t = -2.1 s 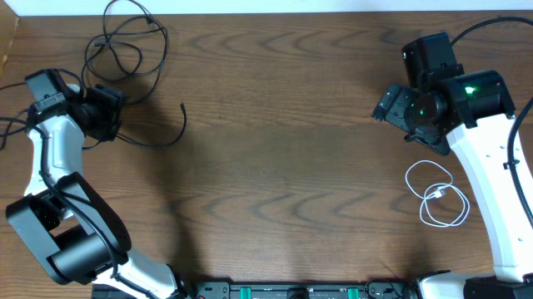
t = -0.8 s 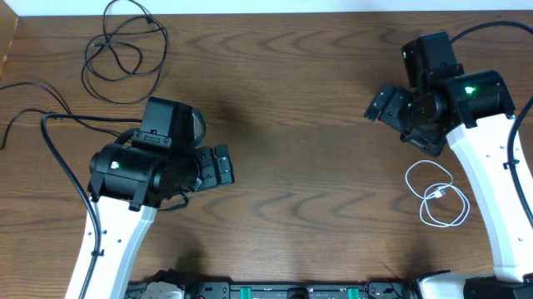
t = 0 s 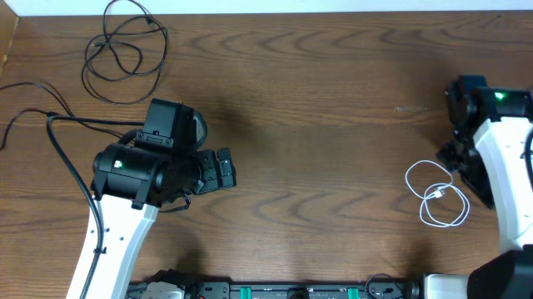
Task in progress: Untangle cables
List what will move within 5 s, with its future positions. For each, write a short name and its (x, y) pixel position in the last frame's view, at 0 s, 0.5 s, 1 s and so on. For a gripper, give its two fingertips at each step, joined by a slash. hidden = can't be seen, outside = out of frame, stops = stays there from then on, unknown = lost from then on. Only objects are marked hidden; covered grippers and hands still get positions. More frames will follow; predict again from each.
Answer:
white cable: (438, 194) (438, 194) (438, 194) (433, 180) (407, 156) (359, 153) (311, 149) (293, 143) (281, 141) (284, 143) (308, 151)
robot's left gripper: (188, 182)/(232, 173) (189, 181)/(232, 172) (189, 181)/(233, 172) (189, 181)/(233, 172) (189, 180)/(233, 171) (190, 178)/(233, 169) (215, 152)/(255, 144) (222, 137)/(261, 137) (236, 134)/(272, 136) (242, 123)/(270, 126) (198, 140)/(229, 130)
robot's right gripper: (460, 172)/(496, 206) (446, 167)/(474, 201) (425, 172)/(452, 198) (436, 190)/(436, 190) (382, 98)/(382, 98) (319, 107)/(319, 107) (308, 114)/(308, 114) (287, 114)/(287, 114) (277, 104)/(277, 104) (273, 109)/(273, 109) (311, 120)/(311, 120)

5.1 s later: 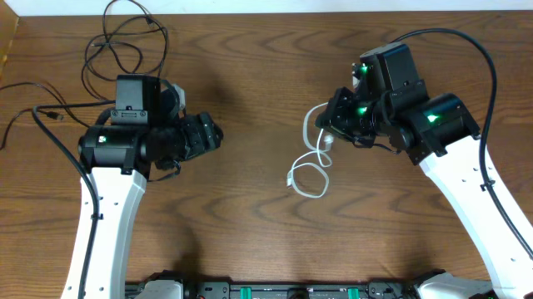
white cable: (313, 154) (311, 145) (303, 143) (293, 147) (291, 145) (294, 145) (275, 159) (195, 145) (145, 162) (113, 175) (107, 181)
robot's left gripper: (190, 146)/(220, 134) (233, 154)/(265, 156) (270, 143)/(300, 157) (268, 136)/(299, 143) (280, 137)/(291, 139) (285, 138)/(286, 138) (260, 138)/(262, 138) (185, 110)/(187, 110) (113, 122)/(114, 121) (83, 154)/(84, 153) (66, 195)/(67, 181)
robot's right gripper: (319, 119)/(319, 119) (332, 109)/(332, 109) (317, 101)/(317, 101) (309, 100)/(309, 100) (307, 98)/(307, 98) (307, 98)/(307, 98) (348, 110)/(353, 131) (354, 119)/(378, 141) (350, 126)/(375, 145) stops

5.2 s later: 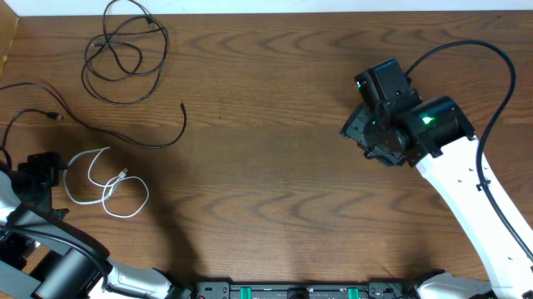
white cable: (105, 183) (115, 187) (117, 188) (117, 188) (117, 188) (104, 192) (92, 195) (90, 195) stops
robot's left gripper: (65, 208)/(65, 168) (79, 194)/(86, 154) (112, 178)/(134, 150) (125, 195)/(140, 178) (112, 196)/(125, 181) (97, 201)/(110, 186) (57, 206)/(69, 189) (45, 161)/(59, 141) (113, 98)/(137, 78) (229, 131)/(272, 129) (221, 141)/(264, 141)
robot's right gripper: (350, 127)/(375, 145) (349, 129)/(374, 145) (338, 136)/(363, 150) (334, 135)/(358, 149) (334, 136)/(359, 149) (336, 139)/(360, 153) (336, 140)/(361, 153) (334, 140)/(363, 153) (331, 142)/(367, 152) (350, 150)/(399, 156) (394, 197)/(447, 200)

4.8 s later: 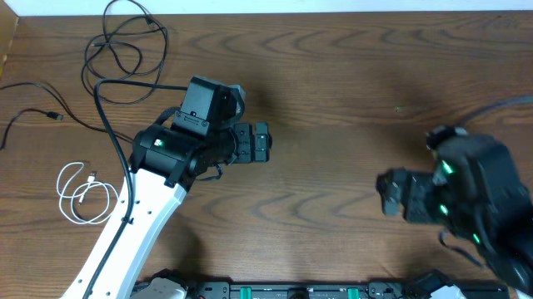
robot's right gripper: (378, 179)/(429, 183) (401, 206)/(455, 209) (401, 206)/(455, 209) (428, 195)/(481, 211) (413, 188)/(463, 191) (396, 175)/(443, 168) (390, 168)/(436, 160) stops

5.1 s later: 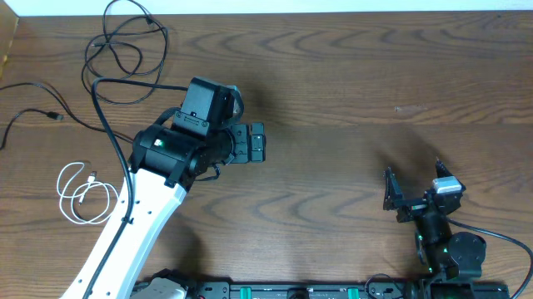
robot's left gripper: (219, 141)/(262, 141) (219, 141)/(262, 141) (219, 141)/(262, 141) (219, 142)/(262, 142) (212, 158)/(254, 159) (192, 195)/(233, 192) (191, 186)/(231, 190) (181, 173)/(222, 179) (177, 165)/(218, 172) (162, 169)/(203, 168) (161, 168)/(204, 169)

